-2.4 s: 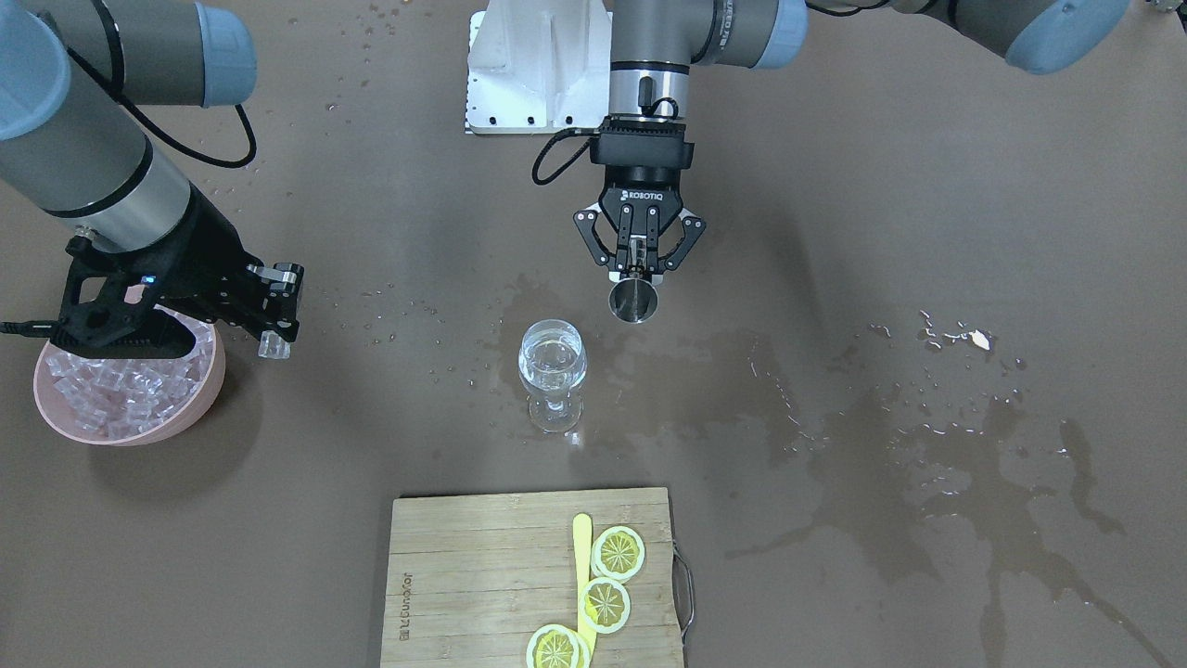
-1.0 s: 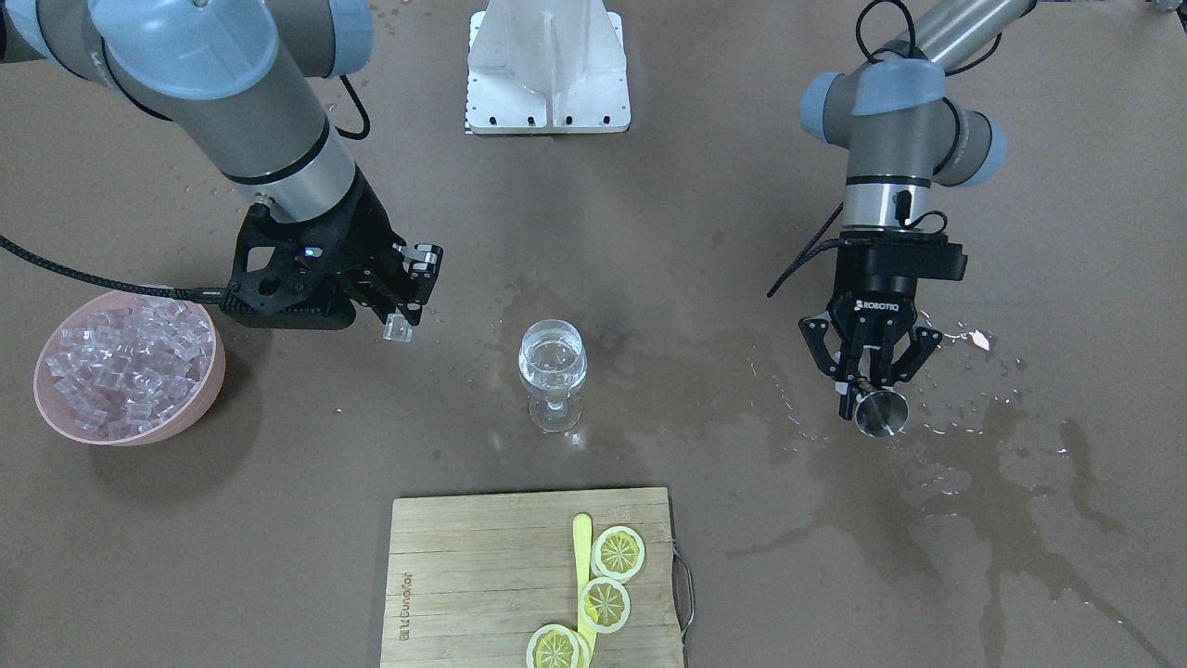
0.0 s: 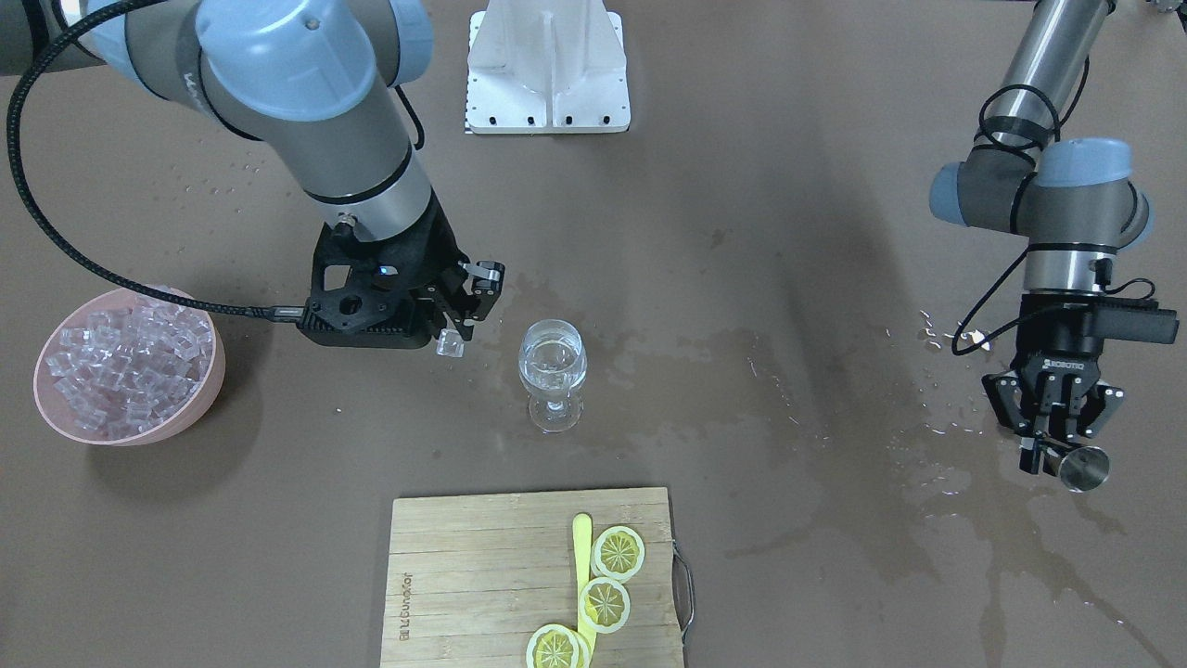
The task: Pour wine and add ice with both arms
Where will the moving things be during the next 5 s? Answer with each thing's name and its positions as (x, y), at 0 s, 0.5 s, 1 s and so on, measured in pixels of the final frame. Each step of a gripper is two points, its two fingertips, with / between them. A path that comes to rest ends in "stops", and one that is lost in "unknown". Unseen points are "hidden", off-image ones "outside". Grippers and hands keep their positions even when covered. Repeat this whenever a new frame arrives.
clear ice cube: (449, 343) (493, 349) (538, 355) (560, 358) stops
steel jigger: (1072, 462) (1110, 452) (1148, 441) (1165, 436) (1161, 435) (1157, 434) (1150, 429) (1142, 423) (1134, 420) (1122, 418) (1111, 416)
robot's left gripper: (1044, 475)/(1025, 473) (1121, 458)/(1102, 456) (1144, 448)/(1126, 446) (1159, 442)/(1139, 441) (1170, 446)/(1149, 446) (1178, 447)/(1160, 447) (1166, 446)/(1149, 446) (1152, 446)/(1134, 445) (1130, 447)/(1113, 447) (1116, 447)/(1100, 446) (1107, 439)/(1091, 439)
robot's right gripper: (465, 335)/(444, 334) (525, 334)/(503, 334) (557, 357)/(536, 357) (577, 369)/(557, 369) (582, 361)/(560, 361) (560, 363)/(539, 363) (564, 351)/(544, 350) (573, 335)/(550, 335) (590, 332)/(509, 332) (497, 372)/(412, 365) (387, 364)/(305, 355)

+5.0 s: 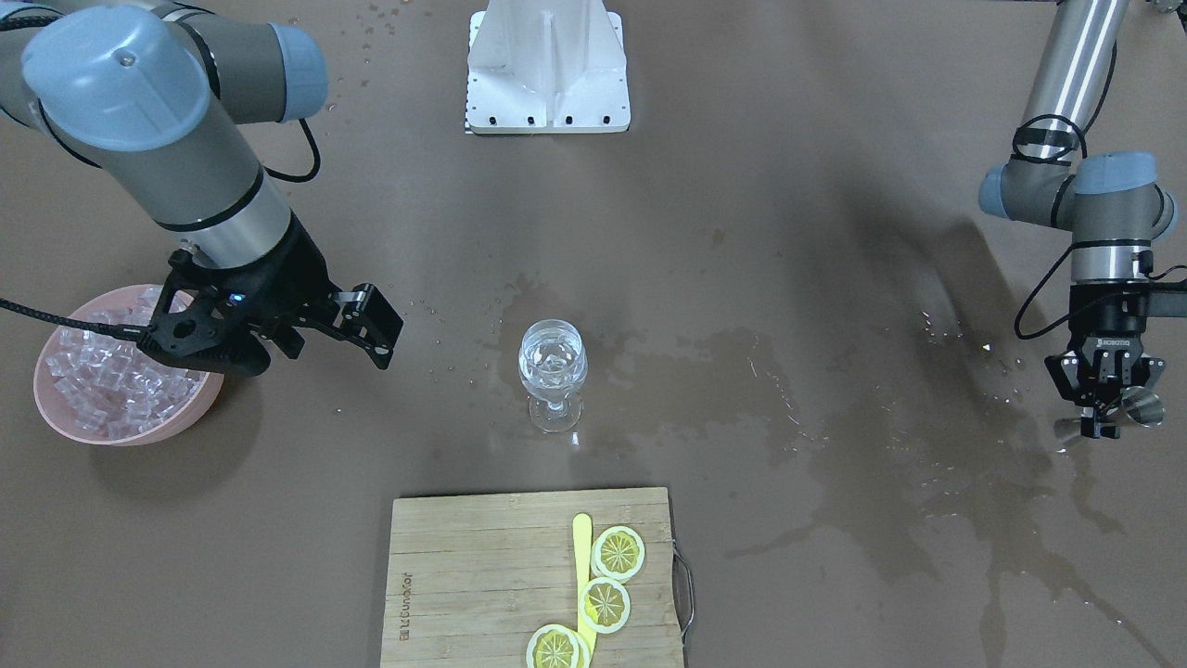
robot's left gripper: (1108, 439)/(1092, 439) (1103, 432)/(1088, 432) (1097, 431)/(1082, 431) (1095, 431)/(1080, 431) (1096, 430)/(1082, 430) (1096, 430)/(1081, 430) (1108, 427)/(1069, 428) (1108, 425)/(1065, 425) (1110, 407)/(1064, 406) (1119, 393)/(1066, 391) (1129, 370)/(1071, 367)
robot's right gripper: (388, 365)/(306, 355) (312, 360)/(230, 350) (180, 364)/(91, 359) (35, 364)/outside outside outside outside outside outside outside outside

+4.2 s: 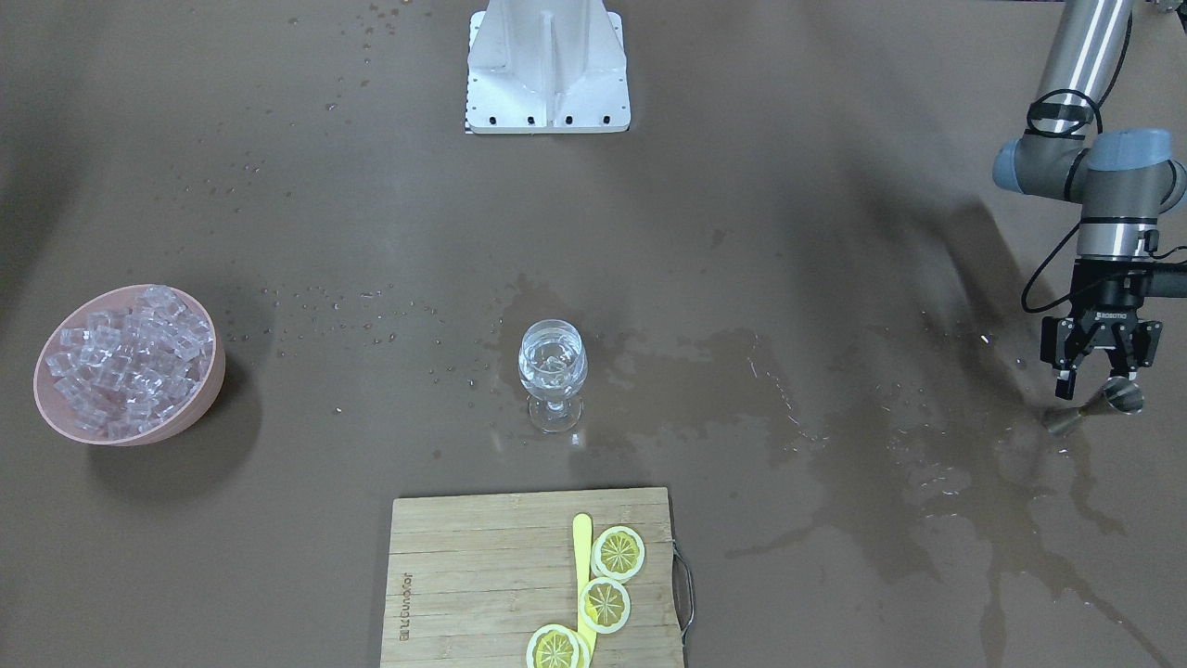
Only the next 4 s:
robot's left gripper: (1112, 402)/(1064, 401) (1122, 387)/(1068, 385) (1131, 368)/(1072, 365) (1138, 361)/(1077, 360) (1160, 358)/(1098, 361) outside/(1128, 358) outside/(1152, 360) outside/(1164, 350) outside

